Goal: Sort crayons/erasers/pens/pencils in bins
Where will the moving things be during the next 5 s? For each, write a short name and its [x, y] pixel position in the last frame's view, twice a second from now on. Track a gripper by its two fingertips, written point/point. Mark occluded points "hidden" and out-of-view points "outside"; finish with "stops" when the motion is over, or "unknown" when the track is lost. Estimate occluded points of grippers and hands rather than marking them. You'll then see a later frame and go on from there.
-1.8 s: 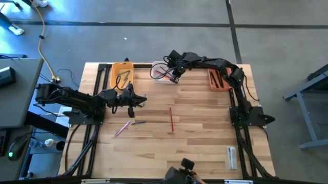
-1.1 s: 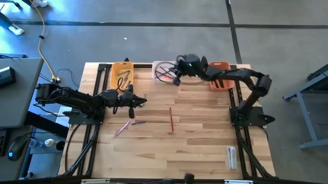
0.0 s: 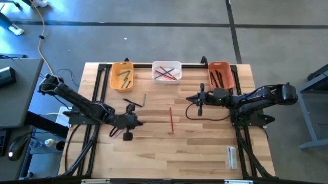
robot's left gripper: [143, 124]/[143, 124] [137, 134]/[137, 134] [129, 137]/[129, 139] [139, 126]/[138, 132] [138, 120]/[138, 126] [137, 122]/[137, 125] [137, 124]/[137, 124] [140, 120]/[140, 120] [137, 104]/[137, 105] [129, 82]/[129, 83] [124, 73]/[124, 73]

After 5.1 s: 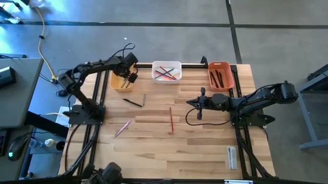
robot's left gripper: [123, 73]/[124, 74] [123, 74]/[124, 74] [123, 70]/[124, 72] [134, 73]/[134, 73] [137, 108]/[137, 108] [133, 125]/[133, 125] [124, 129]/[124, 129] [125, 128]/[126, 131] [126, 130]/[127, 131] [130, 132]/[130, 132] [138, 135]/[138, 135]

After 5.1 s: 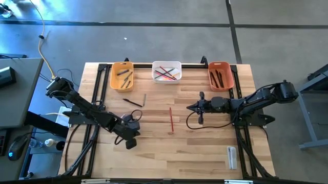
light purple pen: hidden [117, 122] [117, 121] [117, 121] hidden hidden hidden hidden hidden hidden [161, 110]
robot's left gripper: [140, 135]/[140, 135] [127, 119]/[127, 119] [122, 113]/[125, 117] [125, 116]/[125, 116] [137, 113]/[137, 113] [154, 110]/[154, 111] [162, 108]/[162, 108] stops
robot's right gripper: [186, 108]/[186, 108] [186, 108]/[186, 108] [186, 108]/[186, 108] [186, 108]/[186, 108] [187, 108]/[187, 108] [185, 107]/[186, 107] [173, 111]/[173, 106] [162, 114]/[162, 107] [163, 117]/[162, 110] [162, 116]/[162, 109] [160, 115]/[160, 109]

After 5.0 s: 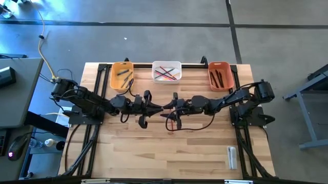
light purple pen: [161, 110] [161, 111] [166, 104] [174, 94] hidden hidden hidden hidden [215, 79] stops
robot's left gripper: [163, 109]/[163, 109] [163, 107]/[163, 110] [157, 101]/[157, 107] [153, 98]/[153, 100] [153, 98]/[153, 98] [153, 99]/[153, 99] stops
robot's right gripper: [160, 115]/[160, 109] [160, 113]/[160, 112] [161, 110]/[161, 109] [185, 80]/[186, 79] [203, 70]/[203, 70] [213, 70]/[214, 69] [215, 72]/[216, 71] [215, 71]/[218, 70] [212, 69]/[213, 69] [195, 88]/[195, 88] [183, 105]/[183, 105]

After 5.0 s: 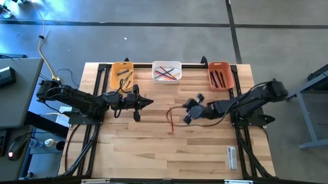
red pencil: [171, 120] [171, 120] [171, 120] hidden hidden [174, 116] [173, 94] [170, 74] [166, 70] [165, 72] [164, 73]
robot's left gripper: [153, 101]/[153, 101] [153, 101]/[153, 101] [153, 101]/[153, 101] [153, 101]/[153, 101] [153, 101]/[153, 101] [151, 99]/[151, 99] [139, 92]/[139, 92] stops
robot's right gripper: [183, 105]/[183, 105] [172, 118]/[174, 116] [171, 121]/[174, 117] [175, 120]/[176, 117] [178, 118]/[178, 117] [179, 113]/[179, 113] [177, 97]/[177, 97] [172, 68]/[172, 68] [169, 69]/[169, 69] [168, 71]/[169, 71] [168, 71]/[170, 68]

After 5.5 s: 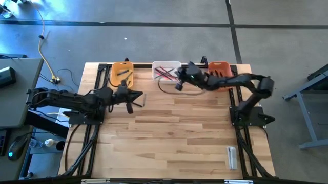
robot's left gripper: [143, 93]/[143, 93] [145, 97]/[145, 97] [146, 97]/[148, 99] [144, 96]/[147, 98] [144, 96]/[145, 98] [144, 97]/[146, 100] [147, 101]/[147, 101] [153, 97]/[153, 97] [136, 79]/[136, 79] [126, 71]/[126, 71] [125, 70]/[125, 70]
robot's right gripper: [174, 73]/[174, 73] [186, 82]/[186, 82] [187, 85]/[187, 85] stops

